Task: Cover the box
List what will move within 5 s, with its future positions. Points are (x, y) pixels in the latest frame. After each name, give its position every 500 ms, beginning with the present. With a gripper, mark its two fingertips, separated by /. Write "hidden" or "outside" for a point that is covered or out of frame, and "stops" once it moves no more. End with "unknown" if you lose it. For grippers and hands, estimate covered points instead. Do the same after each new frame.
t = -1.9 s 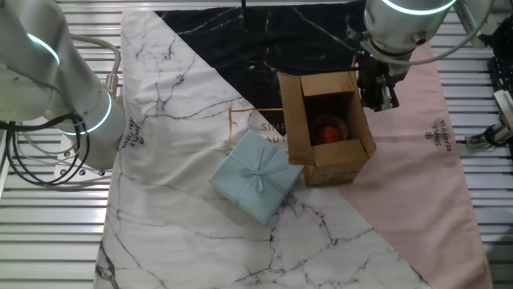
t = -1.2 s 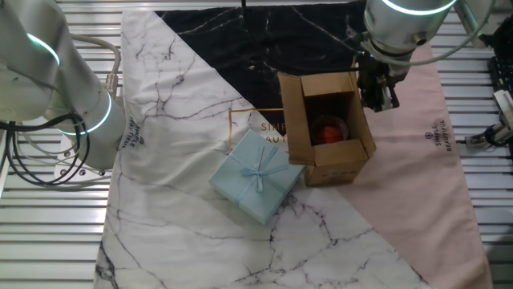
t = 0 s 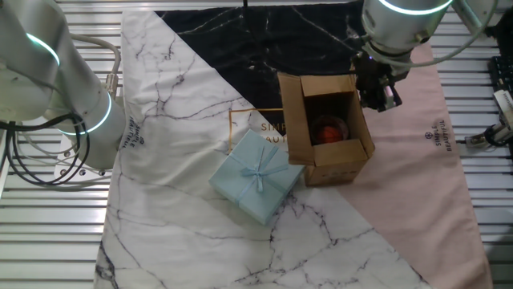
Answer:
gripper: (366, 103)/(366, 103) (366, 103)/(366, 103) (366, 103)/(366, 103) (358, 105)/(358, 105) (356, 107)/(356, 107) (349, 111)/(349, 111) stops

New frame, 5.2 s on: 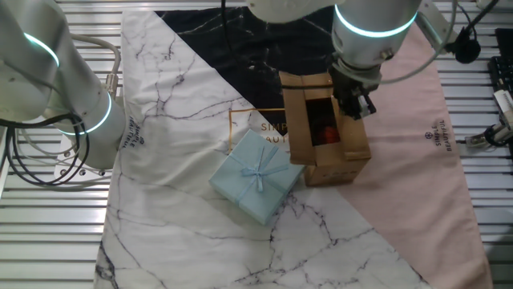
gripper: (344, 109)/(344, 109) (339, 100)/(339, 100) (332, 98)/(332, 98) (308, 99)/(308, 99) (290, 106)/(290, 106) (285, 109)/(285, 109) (284, 110)/(284, 110) (283, 112)/(283, 112) (280, 112)/(280, 112) (281, 112)/(281, 112) (288, 110)/(288, 110)

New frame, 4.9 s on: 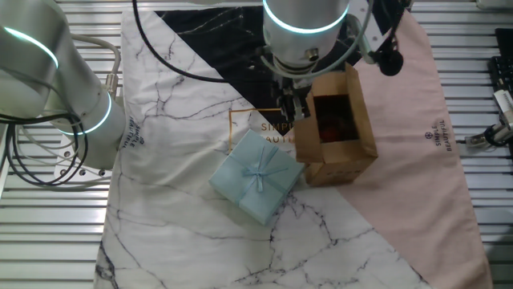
gripper: (287, 110)/(287, 110) (287, 109)/(287, 109) (287, 107)/(287, 107) (295, 103)/(295, 103) (299, 100)/(299, 100) (307, 97)/(307, 97) (301, 100)/(301, 100) (292, 106)/(292, 106) (287, 112)/(287, 112) (293, 112)/(293, 112) (298, 108)/(298, 108)

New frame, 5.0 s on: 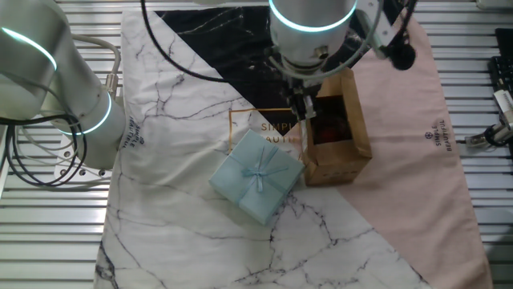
gripper: (298, 108)/(298, 108) (303, 105)/(303, 105) (310, 105)/(310, 105) (313, 105)/(313, 105) (319, 107)/(319, 107) (324, 108)/(324, 108) (329, 113)/(329, 113) (330, 113)/(330, 113) (329, 119)/(329, 119) stops

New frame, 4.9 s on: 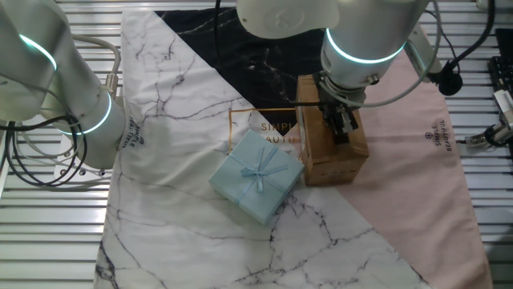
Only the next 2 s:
gripper: (328, 121)/(328, 121) (328, 122)/(328, 122) (327, 116)/(327, 116) (318, 107)/(318, 107) (306, 96)/(306, 96)

